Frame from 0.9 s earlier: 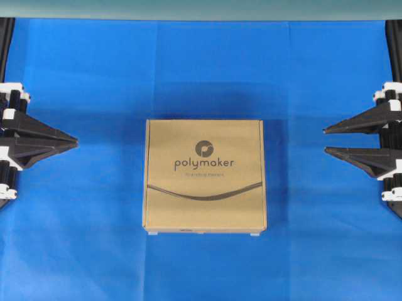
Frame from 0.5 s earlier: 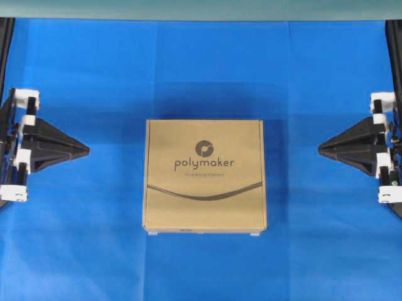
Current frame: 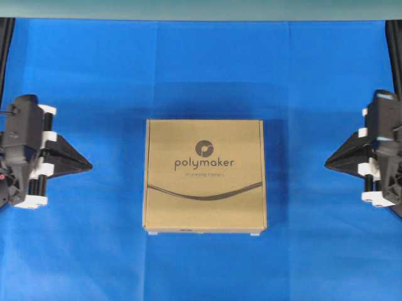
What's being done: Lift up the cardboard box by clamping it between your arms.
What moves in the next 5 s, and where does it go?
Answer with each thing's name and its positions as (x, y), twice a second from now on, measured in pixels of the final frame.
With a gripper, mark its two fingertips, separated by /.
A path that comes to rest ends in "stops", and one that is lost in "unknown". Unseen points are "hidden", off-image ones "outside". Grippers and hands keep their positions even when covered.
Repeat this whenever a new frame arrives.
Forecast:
brown Polymaker cardboard box: (205, 176) (205, 176) (205, 176) (205, 176) (205, 175) (206, 175) (205, 169) (205, 161) (205, 150) (207, 142) (207, 140)
left gripper: (92, 166)/(92, 168) (102, 157)/(101, 182) (114, 154)/(114, 185) (132, 157)/(134, 188) (141, 159)/(142, 189) (147, 159)/(147, 188) (144, 152)/(143, 182) (139, 144)/(138, 174) (133, 131)/(131, 164) (129, 120)/(127, 155) (129, 118)/(127, 153)
right gripper: (325, 164)/(325, 166) (324, 155)/(322, 181) (309, 152)/(309, 183) (283, 155)/(283, 184) (272, 158)/(272, 186) (265, 159)/(266, 188) (267, 153)/(268, 183) (271, 145)/(272, 175) (277, 132)/(279, 164) (285, 122)/(287, 157) (286, 121)/(288, 156)

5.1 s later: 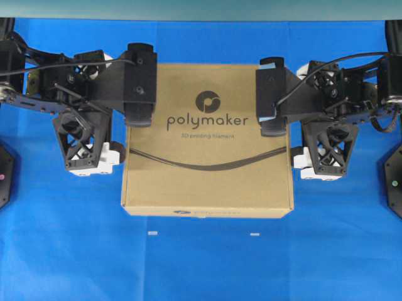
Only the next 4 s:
brown Polymaker cardboard box: (207, 140) (208, 141) (205, 153) (205, 165) (204, 171) (204, 173) (205, 173) stops
left gripper: (129, 118)/(127, 153) (132, 119)/(130, 154) (137, 134)/(135, 166) (144, 150)/(142, 178) (147, 156)/(146, 184) (148, 158)/(146, 186) (148, 156)/(146, 184) (143, 151)/(141, 180) (131, 150)/(129, 180)
right gripper: (286, 121)/(288, 156) (285, 124)/(287, 158) (275, 139)/(276, 169) (267, 152)/(268, 180) (263, 157)/(264, 185) (263, 159)/(263, 186) (264, 160)/(264, 187) (271, 158)/(271, 187) (281, 156)/(280, 185)

